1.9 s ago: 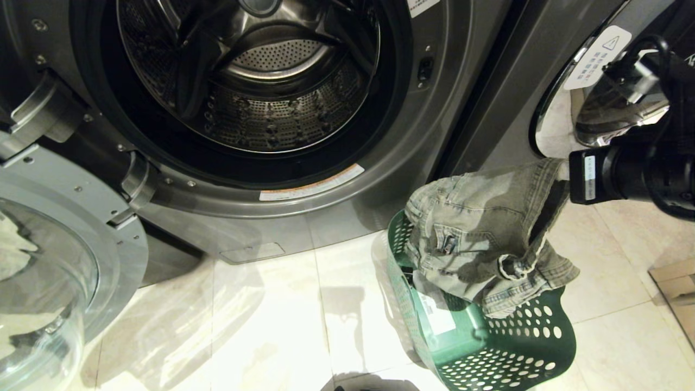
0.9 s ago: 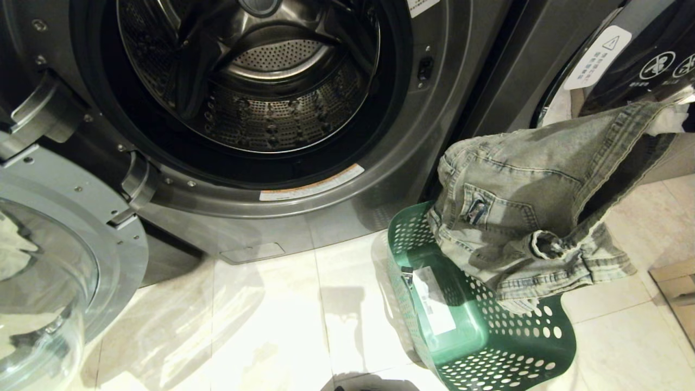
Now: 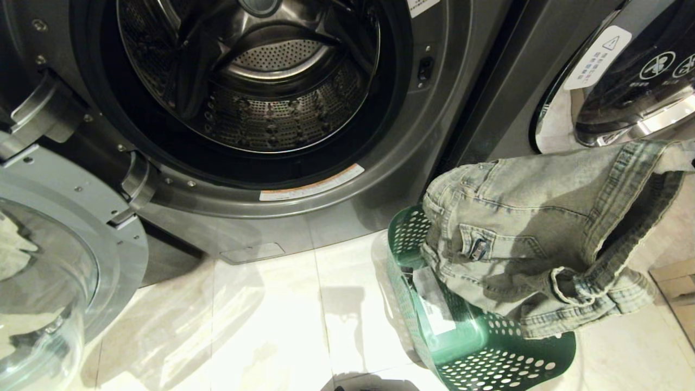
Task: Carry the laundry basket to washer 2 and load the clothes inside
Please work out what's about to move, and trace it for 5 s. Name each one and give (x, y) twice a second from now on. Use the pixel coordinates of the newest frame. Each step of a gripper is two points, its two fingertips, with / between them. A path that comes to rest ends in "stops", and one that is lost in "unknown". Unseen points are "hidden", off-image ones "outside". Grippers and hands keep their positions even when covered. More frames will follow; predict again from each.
olive denim shorts: (545, 234) (551, 231) (546, 234) (553, 235) (574, 238) (595, 252) (607, 273) (576, 268) (566, 257) (568, 249) (564, 242)
robot's right gripper: (644, 148)/(648, 147) (646, 146)/(649, 145) (642, 149)/(645, 148) (638, 151)/(642, 150) (632, 153)/(635, 152) (633, 154)/(637, 153) (659, 190)/(663, 188) (582, 177)/(587, 176) (567, 137)/(571, 136) (548, 119)/(553, 118) (542, 110)/(546, 110)

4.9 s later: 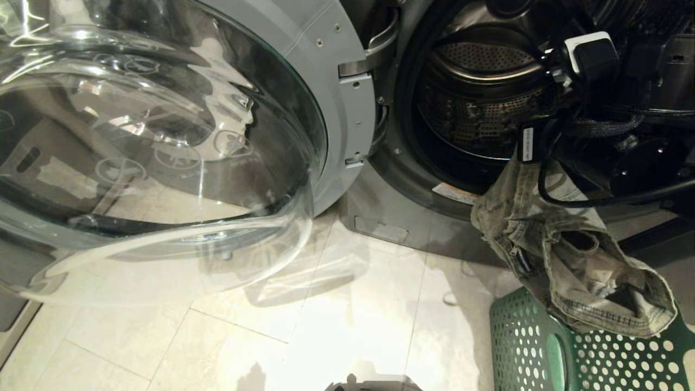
olive denim shorts: (565, 245) (557, 221) (550, 198) (538, 179) (521, 168) (519, 167) (519, 171) (519, 175) stops
robot's right gripper: (541, 115)/(545, 115) (539, 70)/(543, 70) (524, 43)/(528, 43) (525, 15)/(529, 15) outside outside outside (549, 13)/(553, 13) (534, 65)/(537, 66) (526, 86)/(529, 87) (520, 92)/(523, 93)

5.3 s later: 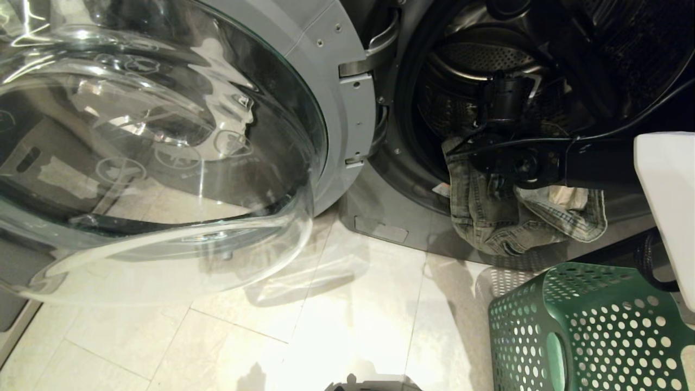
robot's right gripper: (508, 125)/(511, 126) (533, 107)/(536, 108) (545, 97)/(548, 98) (546, 102)/(558, 105) (525, 93)/(569, 105) (507, 110)/(567, 119) (534, 164)/(611, 163) (529, 219)/(604, 207) (502, 223)/(569, 208) (498, 214)/(561, 195) (495, 220)/(555, 202)

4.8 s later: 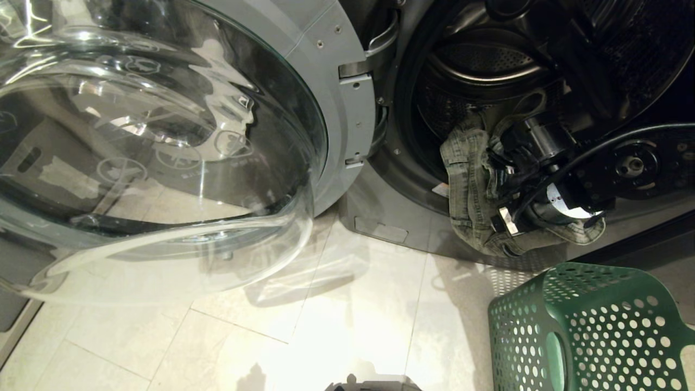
olive denim shorts: (520, 180) (520, 180) (520, 180) (521, 180) (521, 174) (517, 161) (515, 142) (517, 133) stops
robot's right gripper: (496, 219)/(557, 201) (494, 215)/(552, 198) (499, 209)/(537, 199) (525, 200)/(530, 198) (531, 151)/(536, 150) (524, 107)/(530, 107) (516, 74)/(522, 74) (546, 31)/(552, 32) (555, 23)/(562, 24) (539, 36)/(545, 37) (542, 80)/(547, 81)

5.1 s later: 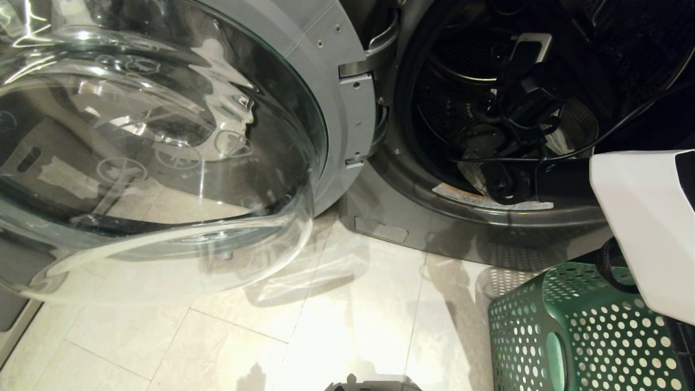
robot's right gripper: (545, 80)/(551, 81) (536, 89)/(562, 94) (526, 65)/(579, 72) (509, 106)/(574, 102) (488, 155)/(552, 156) (499, 152)/(549, 152) (513, 172)/(515, 172) (495, 170)/(497, 170) (494, 171)/(496, 170) (506, 154)/(508, 154) (503, 131)/(504, 131)

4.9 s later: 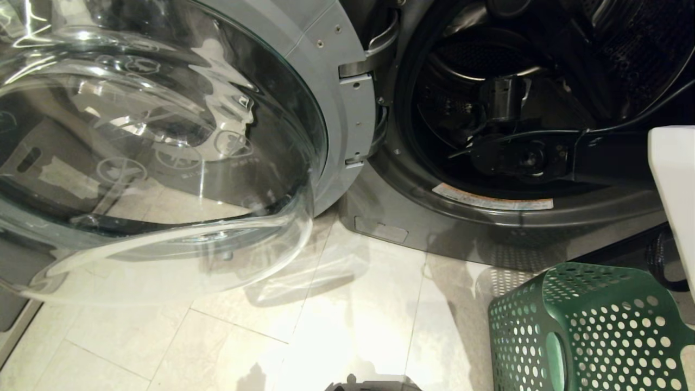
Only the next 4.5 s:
robot's right gripper: (503, 133)/(505, 133) (515, 120)/(517, 121) (535, 136)/(538, 136) (519, 157)/(521, 157) (509, 169)/(511, 169) (500, 157)/(502, 157) (501, 150)/(502, 151) (521, 144)/(522, 145) (532, 146)/(533, 146) (562, 114)/(564, 115)

